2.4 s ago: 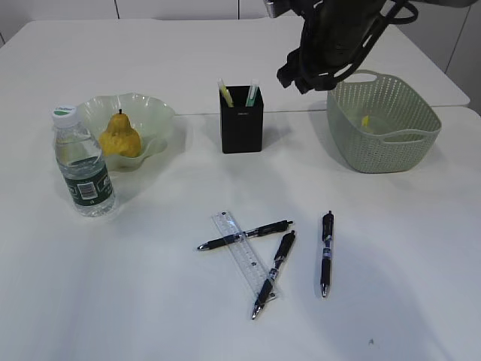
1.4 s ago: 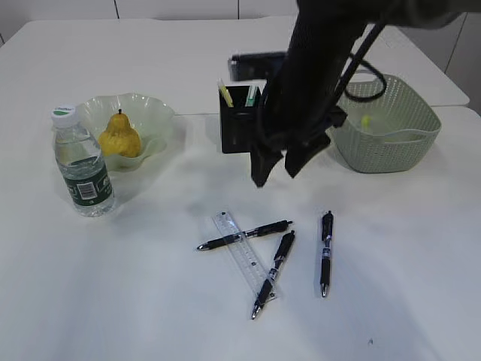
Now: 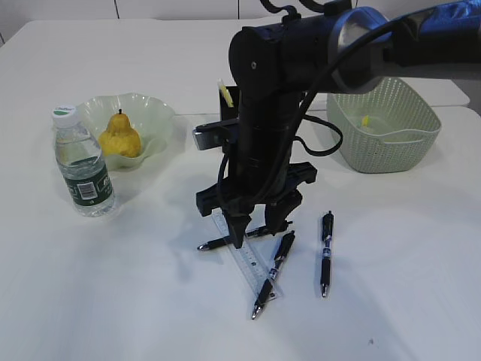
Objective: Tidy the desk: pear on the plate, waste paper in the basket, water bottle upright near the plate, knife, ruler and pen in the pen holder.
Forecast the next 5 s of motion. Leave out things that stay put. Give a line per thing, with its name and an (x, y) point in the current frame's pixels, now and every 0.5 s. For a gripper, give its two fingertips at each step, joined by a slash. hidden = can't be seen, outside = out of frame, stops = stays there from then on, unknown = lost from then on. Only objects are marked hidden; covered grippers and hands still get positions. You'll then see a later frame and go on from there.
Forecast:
robot's right gripper: (241, 242)/(272, 230) (242, 261)/(273, 249) (235, 256)/(266, 245) (235, 267)/(266, 256) (234, 266)/(264, 255) (234, 266)/(264, 255) (235, 266)/(264, 255) (238, 265)/(266, 253) (235, 263)/(264, 251) (235, 263)/(264, 251) (240, 261)/(260, 253)

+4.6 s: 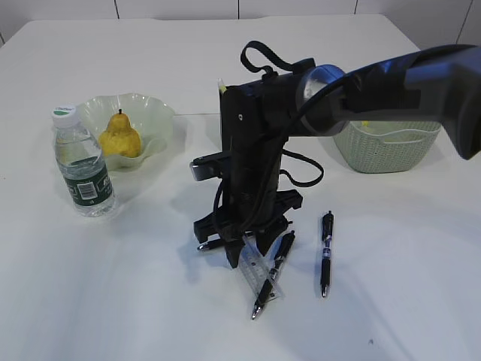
clear plastic ruler: (247, 256) (246, 251) (244, 245) (232, 220) (227, 206) (227, 175) (223, 132) (217, 88) (213, 84) (218, 57) (220, 38)
robot's right gripper: (236, 262)/(263, 251) (240, 261)/(260, 253) (235, 248)/(255, 240) (227, 229)/(247, 222) (219, 212)/(239, 205) (217, 186)/(238, 179) (229, 114)/(252, 107) (211, 64)/(234, 57) (208, 102)/(228, 93) (217, 60)/(236, 53) (233, 51)/(252, 46)

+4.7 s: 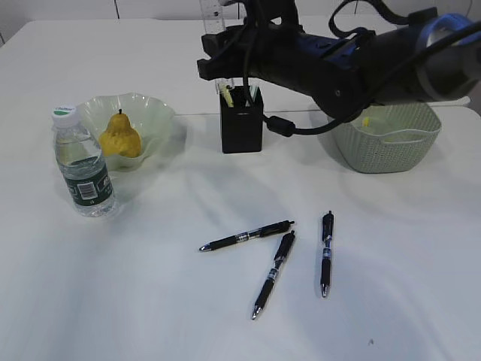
clear plastic ruler: (217, 38) (222, 38) (227, 37) (235, 40) (238, 43) (237, 51) (236, 63) (237, 71) (237, 79) (241, 107) (241, 107)
robot's right gripper: (217, 45)/(236, 38) (230, 44)/(248, 39) (228, 54)/(245, 49) (235, 58)/(252, 53) (238, 56)/(254, 51) (235, 63)/(251, 58) (236, 70)/(252, 65) (237, 75)/(253, 70) (237, 79)/(255, 73) (239, 86)/(259, 80) (257, 64)/(280, 59)

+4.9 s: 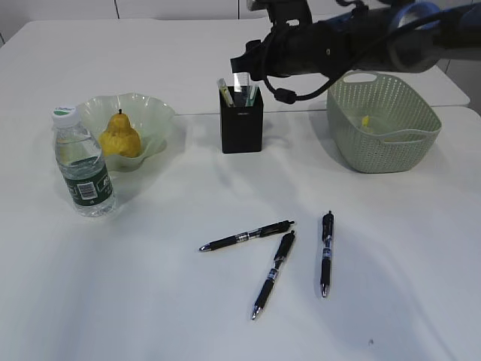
black pen: (326, 253) (326, 253) (326, 253) (326, 253) (326, 253) (326, 253) (326, 253) (326, 253) (326, 253) (329, 255) (322, 237)
robot's right gripper: (252, 64)/(274, 59) (280, 59)/(306, 57) (310, 91)/(341, 90) (318, 97)/(353, 103) (331, 198)/(365, 201) (311, 221)/(340, 224) (310, 236)/(339, 240) (315, 253)/(345, 256) (315, 252)/(344, 255) (329, 257)/(336, 257) (330, 254)/(336, 254)

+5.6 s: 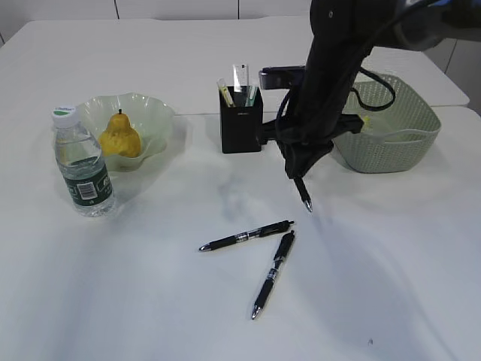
black pen: (295, 171) (266, 125) (260, 103) (253, 81) (247, 59) (243, 80) (239, 101) (236, 110) stops
robot's right gripper: (296, 175)/(302, 175) (268, 130)/(273, 129) (254, 59)/(259, 59) (251, 47)/(256, 46) (250, 64)/(254, 63) (250, 75)/(254, 74) (242, 82)/(250, 80) (235, 99)/(255, 94) (238, 67)/(261, 64) (255, 37)/(283, 35) (282, 46)/(312, 45)

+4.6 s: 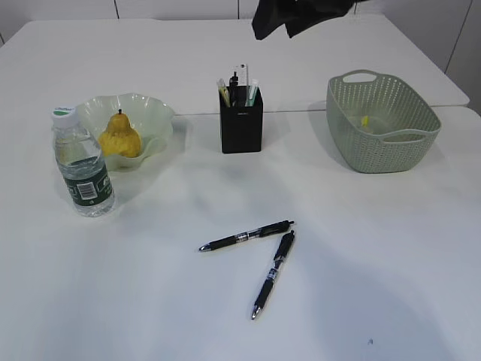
robot's left gripper: outside outside (33, 43)/(71, 57) (89, 69)/(124, 84) (106, 76)/(139, 90) (155, 121)/(181, 142) (177, 154)/(201, 176) (191, 174)/(213, 197) (220, 206)/(241, 233) (229, 211)/(250, 236) (248, 202)/(268, 226)
robot's right gripper: (264, 35)/(292, 33) (287, 42)/(317, 41) outside outside outside outside outside outside outside stops

